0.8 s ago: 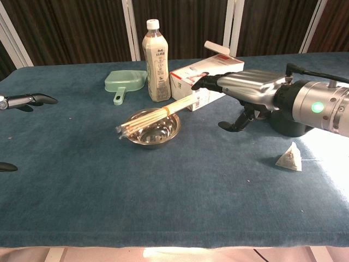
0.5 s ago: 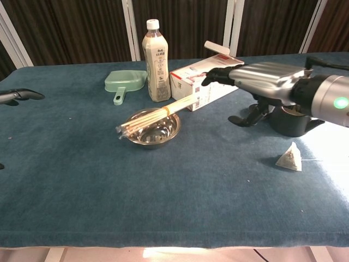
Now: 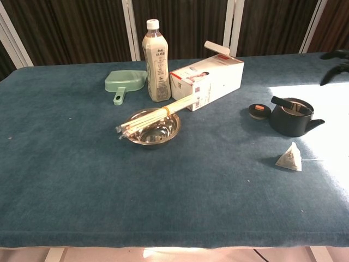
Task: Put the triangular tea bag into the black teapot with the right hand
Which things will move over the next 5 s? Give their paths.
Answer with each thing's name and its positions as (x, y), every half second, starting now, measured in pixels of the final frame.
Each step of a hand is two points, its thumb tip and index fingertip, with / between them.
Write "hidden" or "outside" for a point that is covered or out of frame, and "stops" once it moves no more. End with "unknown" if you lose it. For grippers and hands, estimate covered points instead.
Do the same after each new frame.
triangular tea bag: (290, 159) (290, 159) (290, 159) (290, 159) (290, 159) (290, 159) (290, 159) (290, 157) (305, 115) (308, 84) (295, 86)
right robot hand: (321, 84)/(321, 57) outside outside outside outside (348, 154)/(348, 150) (348, 154)/(348, 151) outside (333, 23)/(334, 19) outside (334, 15)/(335, 11)

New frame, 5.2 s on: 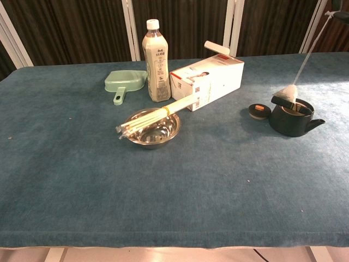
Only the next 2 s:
triangular tea bag: (287, 94) (298, 106) (293, 111) stops
right robot hand: (334, 15)/(335, 11) (330, 42)/(332, 38) (334, 64)/(335, 60) outside outside

